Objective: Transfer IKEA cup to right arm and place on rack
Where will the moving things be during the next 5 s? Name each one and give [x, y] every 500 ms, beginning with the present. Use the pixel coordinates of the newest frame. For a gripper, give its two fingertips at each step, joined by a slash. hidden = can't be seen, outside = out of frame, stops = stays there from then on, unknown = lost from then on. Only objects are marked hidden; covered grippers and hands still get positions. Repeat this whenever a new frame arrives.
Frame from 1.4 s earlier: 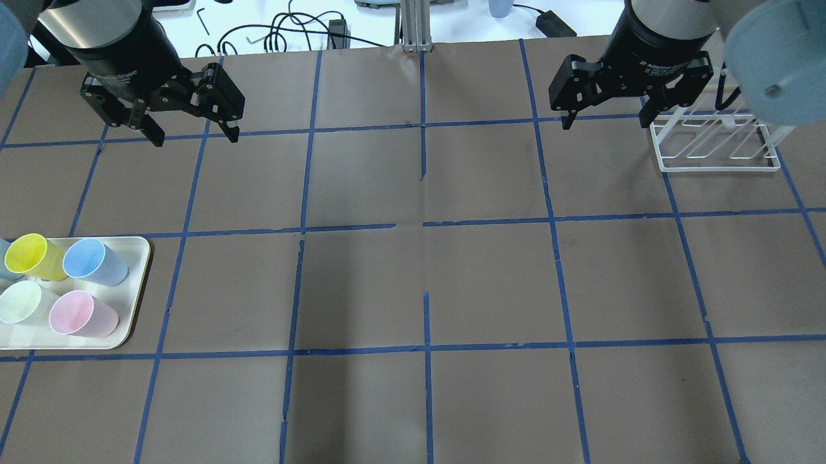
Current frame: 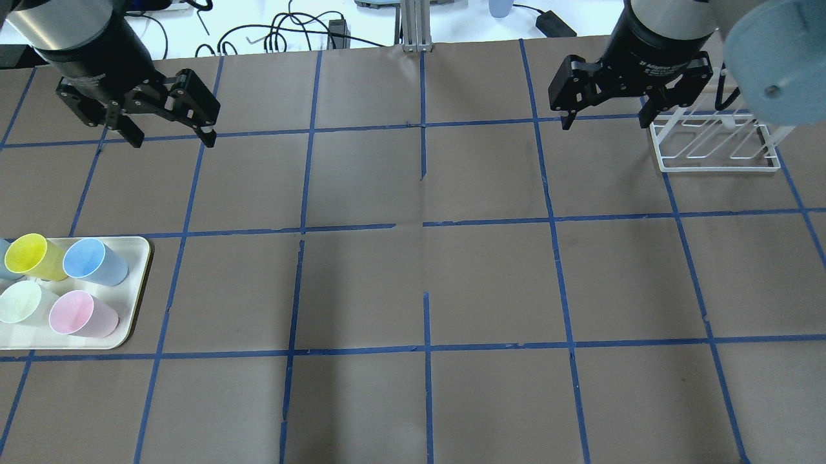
light blue plastic cup: [95, 262] [95, 262] [95, 262] [95, 262] [95, 262] [95, 262] [95, 262] [94, 260] [91, 258] [87, 255] [110, 223]
robot's left gripper: [145, 143]/[211, 142] [73, 168]/[129, 173] [30, 196]/[69, 212] [43, 210]/[72, 231] [51, 225]/[76, 246] [62, 233]/[86, 256] [67, 244]/[90, 266] [73, 249]/[88, 263] [81, 254]/[86, 259] [76, 249]/[77, 249] [89, 216]/[89, 217]

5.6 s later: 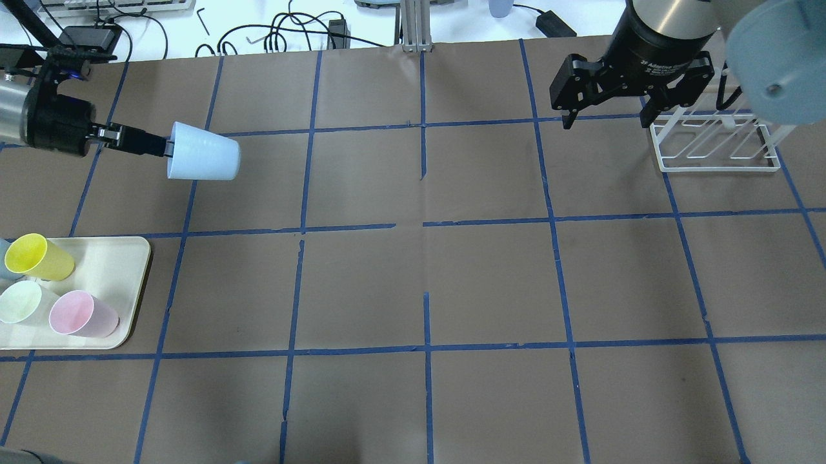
light blue plastic cup: [203, 153] [316, 105] [439, 76] [490, 85] [528, 99] [535, 101] stops
robot's left gripper: [194, 156]/[194, 156] [311, 112]/[310, 111] [434, 91]/[434, 90] [483, 101]/[483, 101] [522, 116]/[522, 115] [526, 118]/[526, 117] stops
robot's right gripper: [568, 123]/[639, 123] [570, 116]/[641, 122] [618, 98]/[685, 122] [670, 74]/[724, 121] [683, 54]/[714, 125] [659, 30]/[673, 114] [640, 38]/[650, 123] [599, 38]/[612, 123] [574, 35]/[588, 119] [552, 42]/[569, 124] [534, 50]/[556, 131]

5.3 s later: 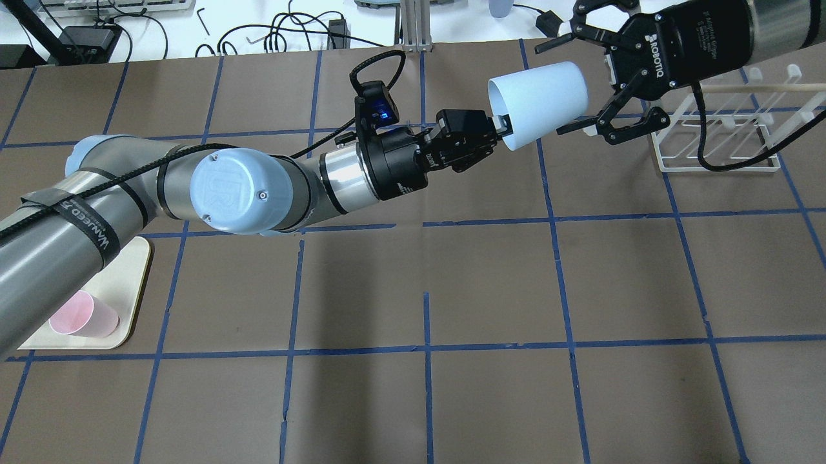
light blue plastic cup: [538, 103] [535, 100] [533, 97] [544, 86] [561, 71] [623, 82] [690, 110] [725, 110] [736, 100] [736, 94] [736, 93]
robot's left gripper: [529, 119]/[529, 118] [528, 119]/[529, 118] [528, 125]/[529, 113] [525, 129]/[526, 106] [521, 125]/[522, 100] [513, 119]/[512, 89] [449, 129]/[446, 99] [323, 138]/[320, 106] [236, 146]/[256, 117] [189, 153]/[238, 146] [175, 145]/[241, 143]
robot's right gripper: [535, 52]/[555, 127] [534, 59]/[550, 119] [536, 59]/[551, 117] [538, 54]/[553, 112] [563, 33]/[579, 90] [622, 57]/[651, 100] [679, 96]/[721, 120] [715, 97]/[763, 109] [714, 88]/[759, 92] [716, 85]/[760, 84] [715, 83]/[756, 82]

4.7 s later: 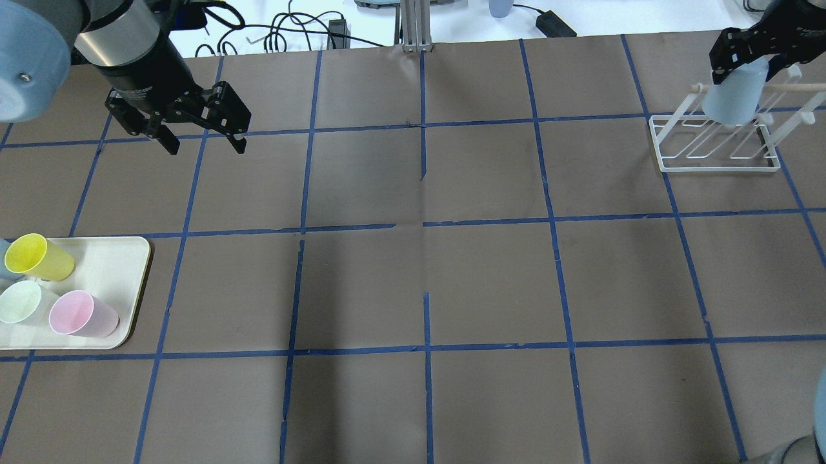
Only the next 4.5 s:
light blue plastic cup: [736, 92] [733, 99] [728, 112] [724, 123] [720, 134] stops
robot's left gripper: [179, 150]/[241, 148] [171, 142]/[239, 139] [171, 144]/[239, 139] [170, 145]/[239, 141] [170, 129]/[238, 125] stops
robot's right gripper: [715, 83]/[757, 81] [714, 89]/[754, 89] [708, 104]/[745, 104] [703, 115]/[739, 115] [711, 114]/[761, 116] [727, 115]/[784, 118] [757, 117]/[823, 122] [788, 107]/outside [802, 104]/outside [689, 107]/[763, 107]

